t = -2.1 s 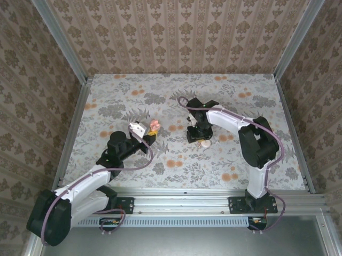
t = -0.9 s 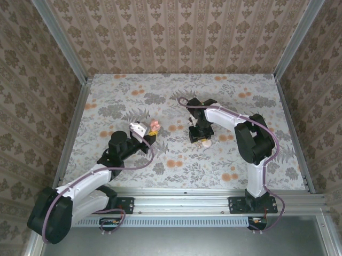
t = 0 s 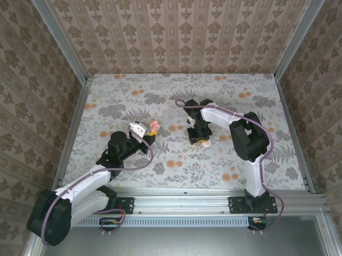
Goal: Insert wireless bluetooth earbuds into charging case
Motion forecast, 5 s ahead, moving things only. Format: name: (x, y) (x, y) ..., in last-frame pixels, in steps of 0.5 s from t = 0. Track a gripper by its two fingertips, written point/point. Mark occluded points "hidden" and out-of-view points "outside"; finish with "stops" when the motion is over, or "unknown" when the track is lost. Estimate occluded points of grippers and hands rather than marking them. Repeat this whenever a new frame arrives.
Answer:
pink earbud: (199, 146) (199, 146) (200, 146) (200, 146) hidden hidden (163, 127) (162, 127) (160, 126) (158, 127) (157, 127)
robot's left gripper: (154, 129)/(156, 131) (154, 129)/(156, 131) (154, 129)/(156, 131) (155, 131)/(157, 133) (159, 134)/(161, 136) (160, 132)/(161, 134) (159, 132)/(161, 134) (158, 131)/(160, 132) stops
robot's right gripper: (194, 143)/(199, 142) (196, 145)/(201, 144) (197, 145)/(200, 144) (195, 142)/(198, 141) (182, 136)/(184, 135) (168, 126)/(170, 125) (164, 124)/(166, 123) (161, 125)/(163, 124) (160, 122)/(162, 121) (159, 122)/(161, 121) (158, 124)/(160, 123)

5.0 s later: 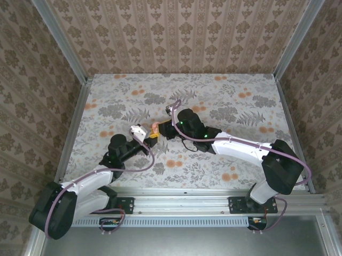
pink charging case: (156, 128) (156, 127) (156, 127) (162, 131) (165, 135) (166, 135) (166, 136) (167, 137) (167, 139) (167, 139) (169, 135)
pink earbud: (157, 127) (157, 127) (158, 127) (165, 131) (168, 136) (168, 136) hidden hidden hidden hidden hidden
robot's left gripper: (157, 130)/(159, 132) (157, 130)/(159, 131) (157, 130)/(159, 131) (162, 134)/(164, 136) (166, 138)/(166, 140) (166, 138)/(167, 140) (166, 138)/(167, 140) (167, 138)/(168, 141) (166, 139)/(167, 142) (166, 137)/(168, 143) (151, 125)/(163, 138)
robot's right gripper: (158, 124)/(160, 123) (155, 123)/(160, 121) (159, 120)/(165, 118) (178, 127)/(185, 118) (176, 142)/(178, 128) (169, 147)/(168, 133) (170, 145)/(169, 134) (174, 141)/(173, 132) (169, 141)/(168, 135) (169, 139)/(168, 138) (172, 135)/(172, 133)

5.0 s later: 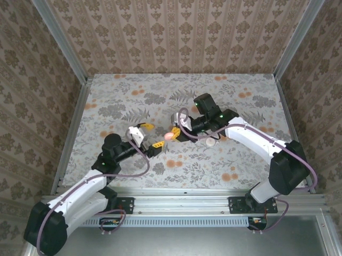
pink charging case: (169, 136) (164, 127) (158, 123) (159, 124) (160, 125) stops
robot's left gripper: (153, 126)/(164, 140) (124, 125)/(141, 128) (114, 133)/(130, 130) (113, 132)/(130, 128) (115, 132)/(131, 129) (116, 132)/(131, 129) (117, 134)/(132, 130) (120, 132)/(136, 129) (122, 133)/(137, 130) (125, 132)/(139, 129) (126, 133)/(140, 131)
robot's right gripper: (172, 135)/(172, 134) (166, 126)/(166, 125) (159, 122)/(160, 121) (158, 123)/(160, 123) (160, 124)/(163, 123) (161, 125)/(166, 124) (166, 124)/(173, 122) (170, 119)/(179, 116) (174, 116)/(184, 114) (186, 125)/(196, 122) (202, 134)/(214, 130)

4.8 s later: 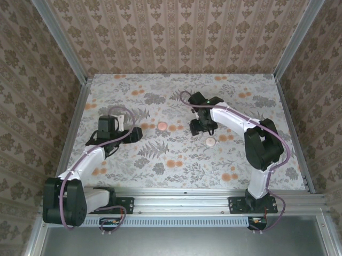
white charging case: (211, 142) (211, 142) (211, 142) (210, 142) (203, 138) hidden (157, 127) (155, 126) (153, 126) (154, 128) (155, 132)
robot's left gripper: (126, 133)/(140, 131) (126, 131)/(140, 129) (126, 131)/(141, 129) (126, 132)/(141, 131) (127, 132)/(141, 131) (132, 134)/(144, 132) (137, 136)/(146, 133) (140, 136)/(148, 132) (141, 137)/(149, 134) (139, 134)/(147, 131) (144, 132)/(149, 130)
robot's right gripper: (196, 131)/(208, 127) (204, 138)/(218, 134) (203, 142)/(215, 138) (204, 143)/(213, 141) (201, 141)/(209, 138) (164, 135)/(170, 129) (154, 130)/(158, 123) (151, 128)/(155, 121) (148, 130)/(152, 122) (152, 132)/(155, 124) (151, 137)/(153, 128)

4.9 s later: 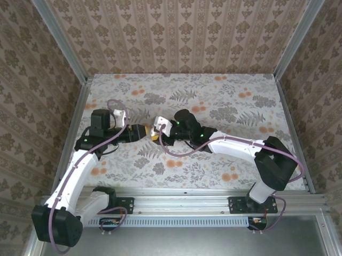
white charging case: (155, 132) (154, 133) (153, 133) (153, 132) (150, 130) (148, 124) (147, 123) (146, 121) (149, 122) (152, 122) (157, 121)
robot's left gripper: (142, 131)/(148, 130) (146, 133)/(151, 131) (150, 133)/(153, 132) (150, 130)/(151, 130) (149, 129)/(150, 129) (146, 124)/(147, 124) (145, 123)/(146, 123) (144, 122)/(145, 122) (144, 122)/(145, 122) (149, 123)/(150, 123) (154, 121)/(155, 122)
robot's right gripper: (151, 136)/(154, 127) (150, 138)/(152, 129) (148, 136)/(150, 127) (148, 136)/(152, 124) (158, 132)/(164, 120) (169, 119)/(177, 111) (171, 118)/(177, 113) (170, 117)/(175, 114) (163, 115)/(167, 115) (155, 118)/(157, 116) (160, 123)/(159, 118)

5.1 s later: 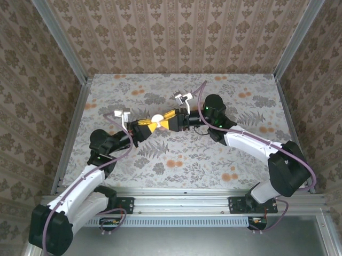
white charging case: (158, 121) (160, 122) (165, 126) (169, 130) (170, 133) (168, 139) stops
robot's left gripper: (155, 121)/(156, 122) (157, 122)/(158, 124) (158, 123)/(162, 128) (156, 123)/(162, 130) (158, 129)/(163, 139) (162, 134)/(165, 146) (164, 137)/(166, 148) (165, 139)/(166, 146) stops
robot's right gripper: (161, 122)/(160, 118) (164, 122)/(164, 120) (169, 125)/(170, 124) (172, 129)/(173, 127) (174, 132)/(174, 129) (171, 138)/(171, 135) (168, 138)/(168, 135) (167, 139)/(167, 136) (167, 140)/(167, 134) (170, 127)/(171, 121) (171, 129)/(174, 118)

